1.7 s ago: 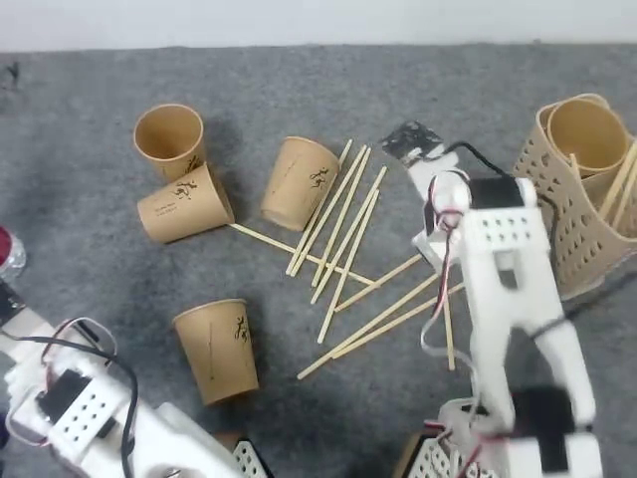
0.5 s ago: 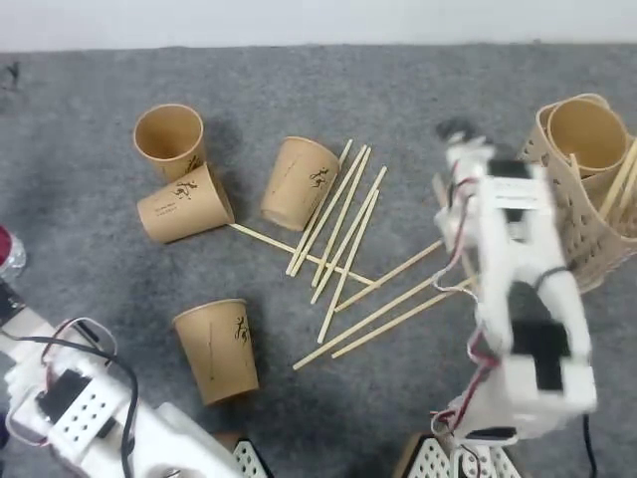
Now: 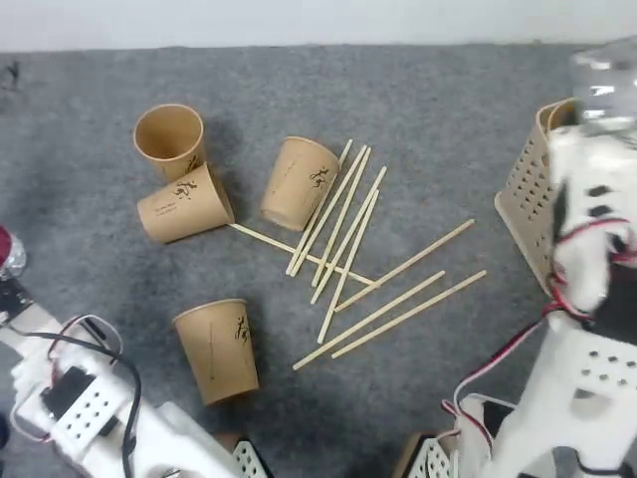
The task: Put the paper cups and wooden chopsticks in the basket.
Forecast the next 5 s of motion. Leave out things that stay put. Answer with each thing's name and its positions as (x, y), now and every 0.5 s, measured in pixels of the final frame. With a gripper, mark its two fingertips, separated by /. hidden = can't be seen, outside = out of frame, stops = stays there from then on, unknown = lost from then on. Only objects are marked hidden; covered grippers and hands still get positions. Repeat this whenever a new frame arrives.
wooden chopstick: (369, 320) (369, 320) (369, 320) (369, 320) (369, 320) (369, 320) (369, 320) (370, 325) (370, 333) (369, 334) (366, 339)
wooden chopstick: (409, 315) (409, 315) (409, 315) (409, 315) (409, 315) (409, 315) (409, 315) (410, 319) (412, 326) (412, 329) (413, 337)
right gripper: (603, 184)/(613, 186) (595, 162)/(614, 170) (586, 139)/(615, 153) (547, 139)/(583, 151) (388, 229)/(423, 211) (405, 285)/(414, 252) (414, 312)/(413, 276) (420, 322)/(414, 294) (423, 327)/(418, 311) (419, 331)/(415, 316) (412, 341)/(408, 328)

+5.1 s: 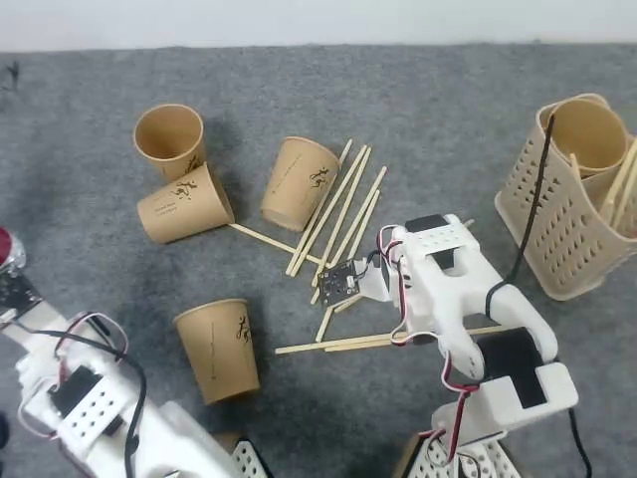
wooden chopstick: (365, 340) (374, 260) (383, 181) (578, 129) hidden hidden hidden hidden hidden (587, 224) (587, 224)
wooden chopstick: (413, 339) (412, 267) (410, 195) (582, 153) hidden hidden hidden hidden hidden (594, 222) (594, 222)
wooden chopstick: (404, 265) (397, 244) (390, 223) stops
wooden chopstick: (348, 266) (350, 251) (351, 236) stops
left gripper: (90, 327)/(97, 321) (90, 327)/(97, 321) (90, 327)/(97, 321) (90, 327)/(97, 321) (90, 327)/(97, 321) (90, 327)/(97, 321) (90, 327)/(97, 321) (90, 327)/(97, 321) (90, 300)/(98, 294) (86, 259)/(96, 252) (57, 262)/(68, 254)
right gripper: (410, 343)/(407, 331) (415, 273)/(417, 263) (420, 204)/(426, 195) (580, 165)/(590, 165) outside (625, 184)/(635, 189) (621, 188)/(635, 192) (616, 175)/(635, 180) (512, 190)/(540, 185) (359, 222)/(395, 202) (279, 211)/(309, 190)

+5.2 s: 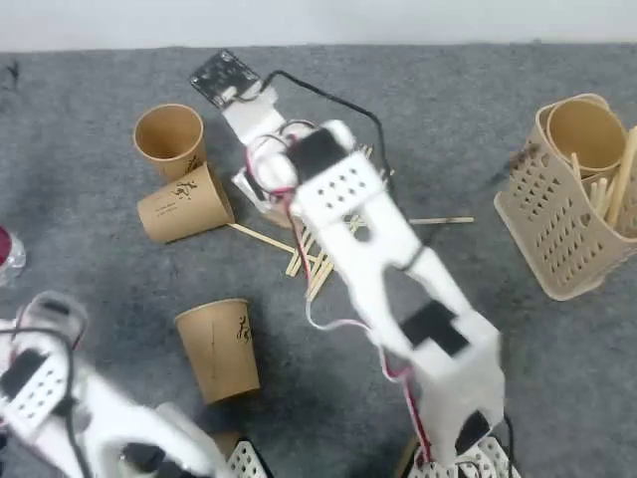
brown paper cup: (186, 205) (186, 205) (186, 205) (189, 205) (189, 206) (176, 212) (183, 203) (206, 164) hidden hidden (631, 124)
left gripper: (40, 308)/(50, 301) (48, 396)/(56, 388) stops
right gripper: (251, 202)/(279, 179) (214, 212)/(241, 189) (203, 216)/(229, 193) (209, 211)/(231, 191) (208, 212)/(229, 193) (190, 228)/(213, 209) (196, 216)/(210, 206) (253, 179)/(265, 169) (436, 174)/(448, 166) (619, 169)/(631, 163) (619, 142)/(631, 134)

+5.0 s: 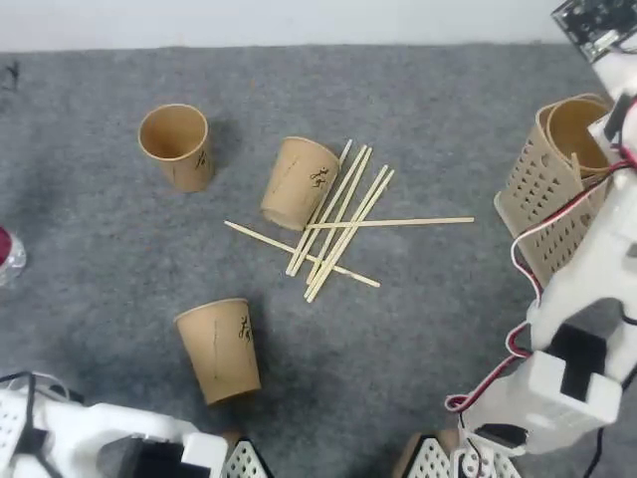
brown paper cup: (631, 124) (597, 122) (598, 123) (595, 128) (595, 132) hidden hidden hidden (585, 142) stops
left gripper: (48, 394)/(56, 386) (48, 394)/(56, 386) (48, 394)/(56, 386) (48, 394)/(56, 386) (48, 394)/(56, 386) (48, 394)/(56, 386) (48, 394)/(56, 386) (60, 376)/(77, 380) (71, 357)/(98, 374) (112, 294)/(147, 312) (160, 254)/(188, 284)
right gripper: (619, 142)/(631, 134) (587, 142)/(599, 134) (588, 145)/(600, 137) (583, 145)/(597, 137) (581, 137)/(599, 129) (569, 136)/(593, 127) (557, 134)/(587, 124) (535, 147)/(567, 136) (513, 159)/(547, 147) (464, 191)/(496, 178) (429, 227)/(461, 213)

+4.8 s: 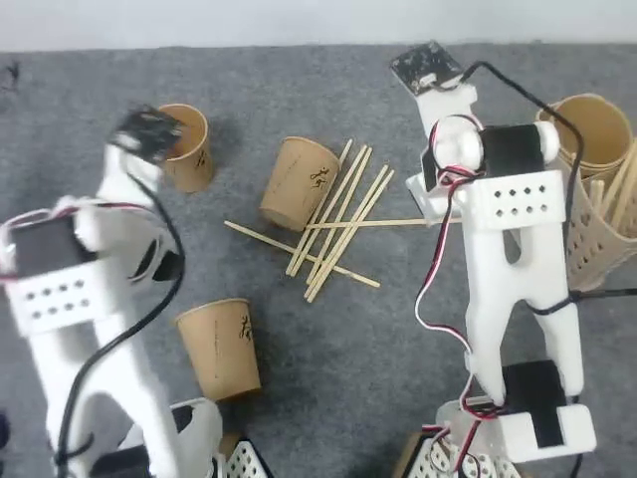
brown paper cup: (218, 351) (220, 350) (225, 357) (231, 365) (233, 372) (230, 370) (230, 371) (230, 363) (234, 318) (234, 291) (232, 279)
left gripper: (141, 249)/(181, 267) (187, 262)/(199, 310) (201, 301)/(208, 339) (216, 339)/(217, 369) (226, 368)/(223, 387) (223, 342)/(222, 356) (222, 342)/(222, 355) (222, 336)/(221, 349) (220, 293)/(220, 304) (219, 270)/(238, 286) (162, 237)/(205, 244)
right gripper: (430, 213)/(462, 199) (428, 249)/(459, 234) (418, 264)/(448, 248) (408, 280)/(437, 262) (400, 292)/(429, 274) (400, 292)/(429, 274) (400, 293)/(428, 275) (399, 294)/(428, 276) (399, 294)/(428, 276) (399, 293)/(428, 275) (381, 277)/(411, 261)

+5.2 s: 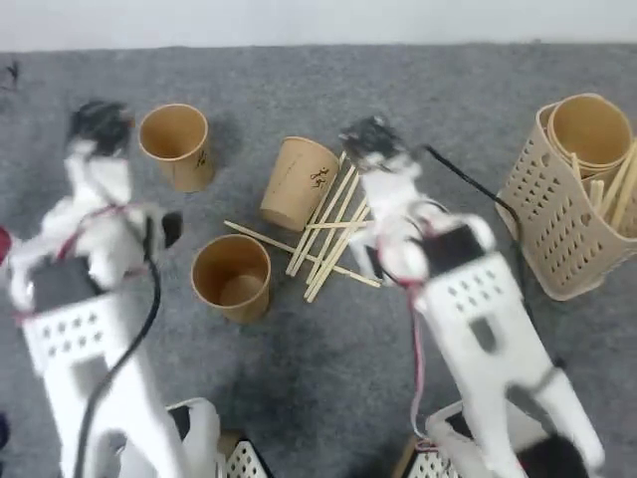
brown paper cup: (232, 279) (231, 279) (231, 280) (253, 244) (445, 98) (539, 108) (600, 117) (597, 122) (594, 125) stops
left gripper: (125, 223)/(176, 221) (114, 271)/(156, 254) (104, 319)/(136, 288) (111, 317)/(144, 288) (112, 317)/(145, 288) (112, 317)/(145, 288) (112, 317)/(145, 288) (112, 317)/(144, 288) (112, 317)/(143, 288) (119, 312)/(152, 284) (121, 311)/(155, 284)
right gripper: (368, 267)/(400, 251) (303, 275)/(327, 258) (237, 283)/(255, 265) (271, 230)/(280, 222) (482, 112)/(494, 107) (571, 125)/(583, 122) (627, 135)/(635, 134) (628, 136)/(635, 135) (626, 126)/(635, 125) (620, 114)/(635, 114) (595, 118)/(622, 116)

